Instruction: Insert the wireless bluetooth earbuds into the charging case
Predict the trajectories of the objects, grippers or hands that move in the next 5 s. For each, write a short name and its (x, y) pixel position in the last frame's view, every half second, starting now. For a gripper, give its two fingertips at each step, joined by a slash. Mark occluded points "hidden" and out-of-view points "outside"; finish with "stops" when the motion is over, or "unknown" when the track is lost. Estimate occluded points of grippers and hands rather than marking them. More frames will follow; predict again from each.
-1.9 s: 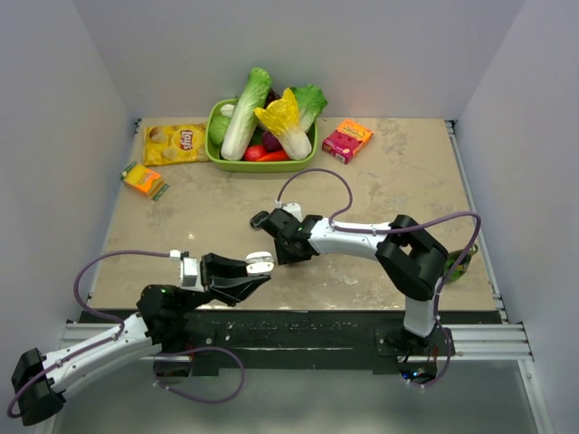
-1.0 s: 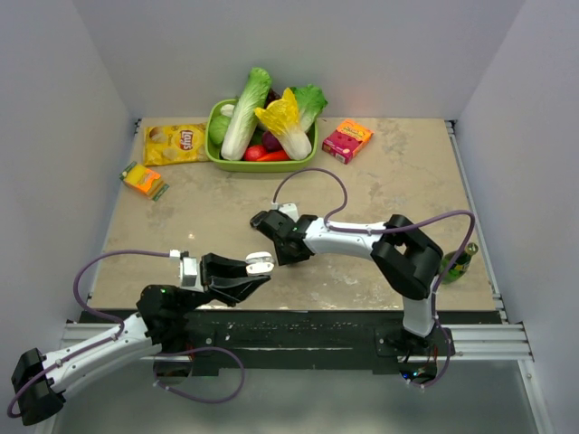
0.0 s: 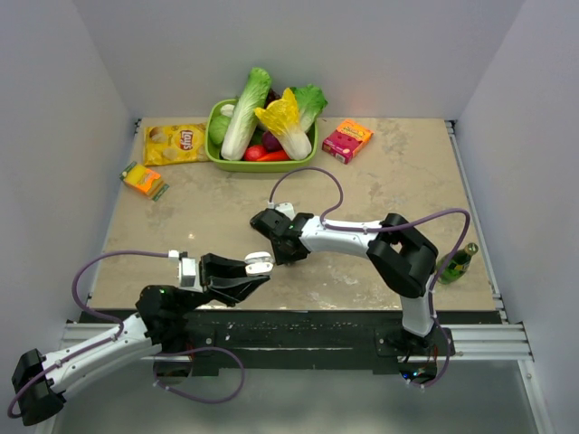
white charging case: (259, 263) (259, 263) (259, 264) (269, 254) (283, 238) (295, 221) (302, 213) (306, 209) stops
robot's left gripper: (267, 265)/(269, 275) (266, 265)/(268, 275) (267, 266)/(269, 276) (269, 260)/(271, 269) (286, 245)/(291, 253) (302, 218)/(307, 227) (311, 211)/(316, 219) stops
robot's right gripper: (284, 261)/(294, 259) (287, 260)/(291, 259) (287, 259)/(290, 258) (299, 229)/(303, 228) (311, 205)/(315, 203) (306, 211)/(309, 208) (304, 208)/(307, 205) (304, 207)/(306, 205) (303, 206)/(306, 204) (302, 208)/(305, 206) (304, 210)/(307, 208)

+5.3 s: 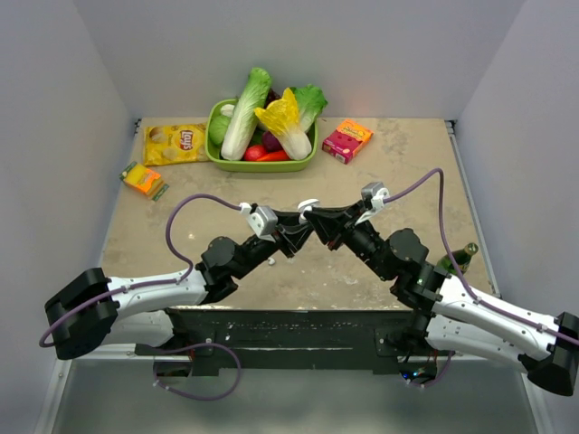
white charging case: (309, 211) (308, 209) (308, 207) (307, 209) (306, 210) (306, 212) (307, 213) (307, 213) (304, 217) (283, 241) (277, 255)
white earbud: (308, 211) hidden hidden hidden (306, 211) (306, 213) (306, 214) (305, 214) (302, 218) (281, 242) (273, 256)
robot's left gripper: (312, 212)/(318, 219) (312, 211)/(318, 218) (313, 209)/(319, 216) (313, 207)/(319, 215) (311, 212)/(316, 220) (311, 213)/(316, 221) (312, 215)/(318, 222) (312, 215)/(318, 222) (311, 216)/(316, 223) (275, 239)/(280, 248) (280, 260)/(283, 270)
robot's right gripper: (305, 212)/(308, 210) (303, 213)/(314, 206) (299, 205)/(315, 197) (307, 195)/(326, 186) (320, 206)/(340, 197) (316, 208)/(336, 199) (310, 208)/(329, 198) (308, 209)/(328, 198) (318, 204)/(340, 193) (318, 223)/(339, 213) (308, 233)/(329, 220)

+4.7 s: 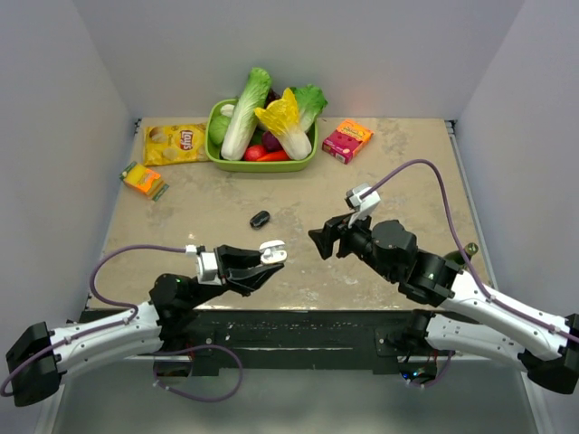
white charging case: (273, 252) (280, 258) (283, 260) (284, 259) (284, 260) (284, 261) (283, 260) (283, 261) (283, 262) (278, 258) (256, 249)
white earbud: (271, 253) (275, 259) (279, 260) (281, 260) (281, 261) (280, 262) (280, 261) (279, 262) (278, 263) (273, 260) (253, 251)
robot's left gripper: (280, 253)/(283, 262) (282, 261)/(285, 270) (287, 261)/(290, 270) (289, 261)/(292, 270) (290, 262)/(293, 271) (290, 262)/(293, 271) (290, 262)/(293, 271) (290, 265)/(292, 274) (289, 265)/(291, 274) (284, 261)/(288, 269) (261, 253)/(266, 259)
robot's right gripper: (309, 231)/(331, 218) (305, 233)/(326, 216) (290, 248)/(308, 227) (287, 255)/(305, 234) (285, 256)/(303, 235) (282, 260)/(300, 238) (285, 256)/(306, 233) (285, 254)/(305, 233) (287, 253)/(304, 235) (297, 246)/(321, 227) (283, 261)/(299, 250)

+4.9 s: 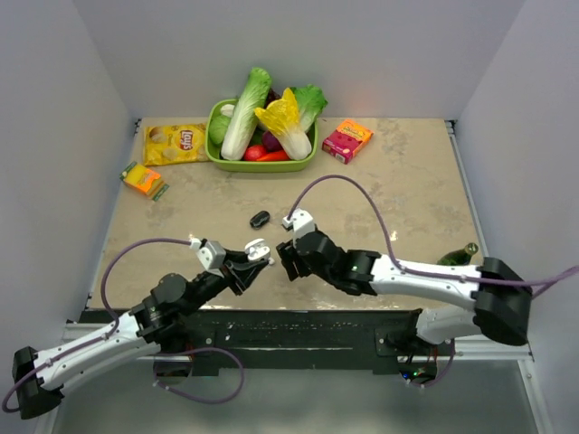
white earbud: (271, 261) (271, 261) (271, 261) (271, 259) hidden hidden hidden (286, 255) (286, 254) (285, 253) hidden
robot's right gripper: (283, 261)/(301, 248) (277, 262)/(281, 259) (271, 265)/(273, 264) (273, 263)/(280, 258) (269, 258)/(283, 250) (269, 257)/(278, 251) (278, 251)/(292, 243) (287, 257)/(291, 255) (290, 261)/(290, 261) (284, 253)/(299, 249) (274, 252)/(293, 249)

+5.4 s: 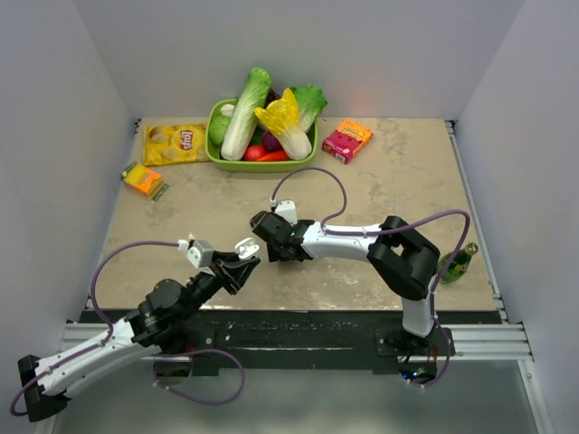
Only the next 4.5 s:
white charging case: (247, 249) (246, 249) (247, 249) (248, 250) (248, 250) (248, 250) (248, 250) (253, 248) (270, 239) (286, 224)
white earbud: (243, 251) (242, 251) (244, 252) (244, 252) (244, 252) (244, 252) (245, 252) (249, 250) (266, 242) (281, 227)
white earbud: hidden hidden hidden (284, 254) hidden hidden hidden hidden (313, 201) (313, 203)
robot's left gripper: (253, 253)/(259, 258) (253, 252)/(258, 257) (253, 253)/(259, 258) (254, 254)/(259, 259) (254, 254)/(260, 259) (254, 254)/(260, 259) (254, 255)/(260, 259) (256, 253)/(262, 258) (273, 245)/(278, 252) (293, 223)/(298, 231)
robot's right gripper: (278, 253)/(295, 249) (279, 250)/(294, 248) (277, 249)/(291, 247) (277, 250)/(292, 247) (280, 252)/(293, 250) (283, 253)/(291, 252) (283, 255)/(288, 254) (292, 227)/(297, 226) (311, 204)/(316, 201) (306, 206)/(311, 202)

